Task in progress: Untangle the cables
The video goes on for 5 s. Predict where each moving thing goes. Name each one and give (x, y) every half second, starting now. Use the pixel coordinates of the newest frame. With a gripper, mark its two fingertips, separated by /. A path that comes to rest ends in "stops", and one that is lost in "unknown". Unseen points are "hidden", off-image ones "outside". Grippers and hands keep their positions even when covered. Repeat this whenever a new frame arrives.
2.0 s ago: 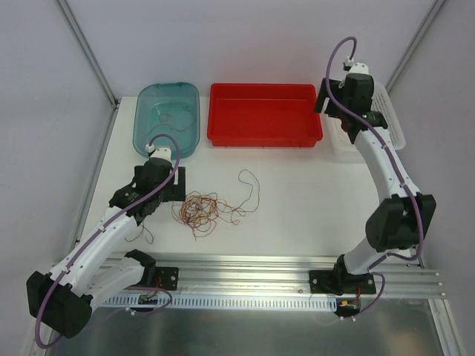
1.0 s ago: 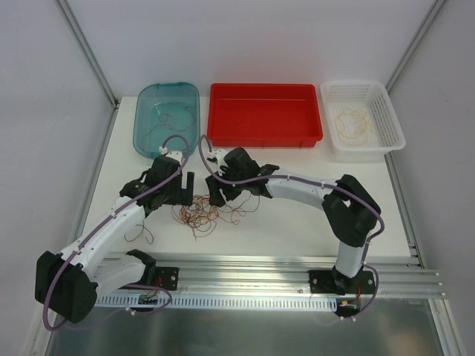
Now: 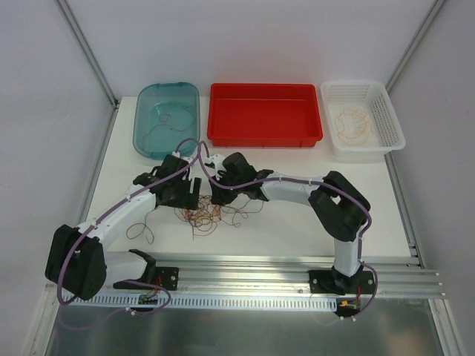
tangled cable bundle: (203, 212) (203, 212) (202, 209) (200, 203) (205, 197) (248, 193) (275, 194) (276, 201) stops
yellow cable: (200, 211) (200, 211) (199, 207) (196, 200) (190, 190) (166, 166) (162, 158) (192, 176) (210, 189) (214, 191) (236, 173)
thin red cable: (207, 213) (207, 213) (206, 210) (202, 205) (207, 200) (252, 195) (281, 196) (284, 206) stops
thin red cable: (200, 214) (200, 214) (200, 211) (198, 206) (204, 200) (248, 195) (276, 195) (274, 204) stops
robot's left gripper: (177, 203)/(197, 206) (192, 204)/(194, 204) (191, 196)/(192, 196) (190, 188)/(191, 188) (193, 187)/(194, 187) (173, 159)/(173, 159) (141, 150)/(142, 150) (180, 165)/(181, 165) (202, 181)/(202, 182) (205, 185)/(206, 186) (192, 170)/(209, 180)
robot's right gripper: (212, 202)/(214, 200) (213, 201)/(216, 199) (219, 205)/(225, 201) (200, 204)/(215, 195) (196, 202)/(207, 199) (244, 195)/(244, 195) (298, 192)/(298, 192) (264, 196)/(281, 190) (236, 196)/(251, 181) (225, 185)/(231, 180) (249, 163)/(249, 163)

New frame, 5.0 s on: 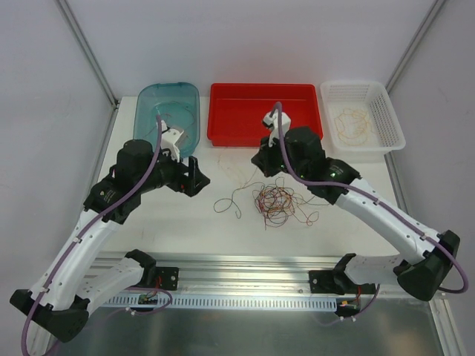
tangled cable bundle: (276, 202) (276, 202) (276, 202) (276, 202) (276, 202) (273, 201) (254, 206) (234, 212) (223, 211) (213, 205) (207, 206)
yellow cable: (237, 171) (310, 121) (356, 115) (353, 125) stops
thin red cable: (284, 207) (284, 207) (284, 207) (284, 207) (284, 207) (279, 207) (260, 210) (242, 215) (247, 209) (297, 177) (358, 154)
thin red cable: (274, 205) (274, 205) (274, 205) (274, 205) (274, 205) (270, 204) (251, 209) (233, 216) (223, 215) (212, 209) (206, 211)
robot's left gripper: (190, 168)/(210, 179) (172, 179)/(198, 187) (172, 183)/(198, 190) (175, 186)/(201, 194) (178, 187)/(203, 195) (182, 189)/(206, 197) (199, 198)/(222, 202) (203, 207)/(227, 207) (213, 208)/(214, 208) (195, 202)/(196, 202) (187, 204)/(192, 203)
robot's right gripper: (253, 159)/(253, 159) (337, 111)/(337, 111) (377, 100)/(382, 102) (344, 115)/(367, 123) (293, 187)/(308, 187) (280, 209)/(284, 208) (246, 214)/(246, 214) (248, 208)/(248, 208) (267, 192)/(267, 192) (344, 148)/(344, 148) (366, 135)/(366, 135)

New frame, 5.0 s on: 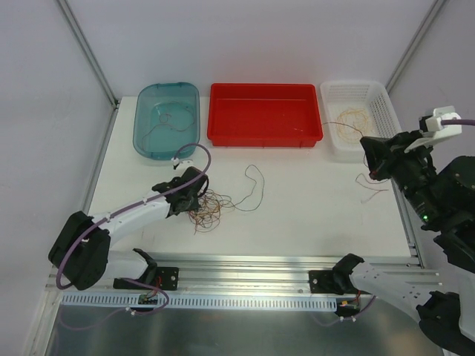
thin red cable: (361, 154) (309, 167) (283, 171) (271, 168) (269, 172) (233, 129) (184, 87) (172, 101) (176, 117) stops
robot's left gripper: (188, 203)/(192, 203) (189, 183)/(214, 183) (241, 185)/(260, 204) (267, 187)/(281, 203) (277, 188)/(277, 188) (253, 129)/(254, 130) (180, 70)/(181, 70) (166, 94)/(170, 94) (155, 113)/(180, 110) (185, 188)/(206, 186) (183, 209)/(201, 205)
robot's right gripper: (364, 136)/(364, 136) (320, 148)/(320, 148) (287, 151)/(287, 151) (285, 154)/(285, 154) (298, 163)/(320, 162) (321, 193)/(349, 193) (312, 205)/(339, 203) (305, 208)/(331, 205) (292, 212)/(317, 208) (267, 224)/(288, 215) (242, 219)/(254, 213)

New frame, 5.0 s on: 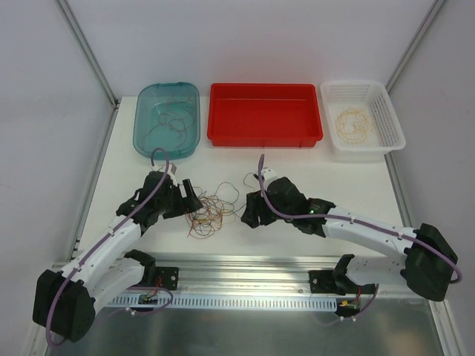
tangled cable bundle: (207, 211) (215, 213) (224, 215) (231, 217) (233, 214) (234, 211) (238, 209) (254, 211) (266, 212) (261, 208) (257, 204)
thin red cable: (204, 215) (213, 218) (222, 221) (230, 224) (230, 221) (230, 218) (231, 215) (251, 217) (264, 216) (258, 210) (253, 203)
robot's left gripper: (183, 209)/(201, 205) (210, 223)/(226, 221) (217, 213)/(236, 212) (206, 225)/(220, 222) (213, 222)/(214, 222) (204, 211)/(205, 211) (198, 216)/(200, 216) (205, 214)/(224, 214) (243, 212)/(256, 216) (252, 213)/(257, 215) (249, 209)/(250, 209)
robot's right gripper: (242, 219)/(254, 213) (243, 214)/(253, 210) (252, 213)/(264, 209) (234, 215)/(246, 210) (229, 222)/(233, 220) (268, 205)/(268, 205) (288, 203)/(288, 203) (280, 199)/(280, 199) (280, 201)/(280, 201) (283, 203)/(283, 203) (290, 201)/(290, 201)

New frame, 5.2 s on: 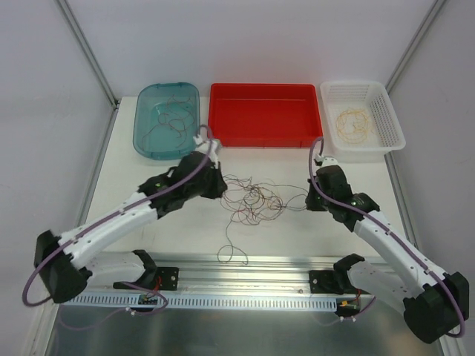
tangled cable bundle: (255, 202) (262, 203) (269, 204) (277, 205) (270, 205) (264, 205) (261, 205) (260, 207) (258, 205) (250, 208) (230, 208)
thin red cable: (250, 200) (242, 197) (234, 195) (227, 193) (229, 193) (232, 193) (231, 193) (227, 193) (235, 175) (253, 158) (270, 157)
robot's left gripper: (225, 186)/(226, 186) (153, 160)/(154, 160) (123, 170)/(124, 169) (151, 187)/(152, 186) (175, 185)/(176, 185) (174, 184)/(176, 184) (173, 184)/(174, 184) (170, 183)/(175, 183) (154, 178)/(179, 179) (206, 195)/(227, 202) (222, 208)/(244, 210)
robot's right gripper: (308, 200)/(308, 200) (335, 196)/(335, 196) (359, 169)/(359, 169) (338, 178)/(341, 179) (301, 187)/(319, 189) (238, 188)/(250, 179) (200, 207)/(207, 196) (196, 206)/(196, 206) (218, 166)/(218, 166) (257, 130)/(257, 130) (278, 134)/(278, 134)

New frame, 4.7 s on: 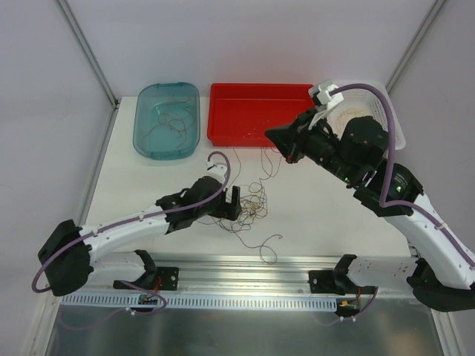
tangled cable bundle: (244, 211) (217, 204) (191, 197) (184, 197) (184, 199) (184, 197) (186, 198) (191, 201) (194, 203) stops
thin red cable: (262, 154) (278, 160) (294, 165) (281, 185) (265, 202) (267, 189) (265, 190) (267, 189) (274, 189) stops
robot's left gripper: (219, 202)/(241, 208) (231, 210)/(243, 210) (189, 189)/(189, 189) (164, 192)/(165, 192) (173, 192)/(174, 191) (175, 186)/(176, 186) (177, 189)/(178, 189) (178, 189)/(179, 189) (173, 192)/(191, 193) (165, 185)/(190, 183) (177, 203)/(202, 206)
robot's right gripper: (267, 130)/(267, 130) (289, 135)/(289, 135) (391, 137)/(391, 137) (370, 156)/(370, 156) (334, 199)/(346, 201) (286, 179)/(307, 175) (224, 191)/(240, 186) (220, 198)/(220, 198) (233, 188)/(233, 188) (246, 190)/(246, 190) (238, 195)/(251, 188)

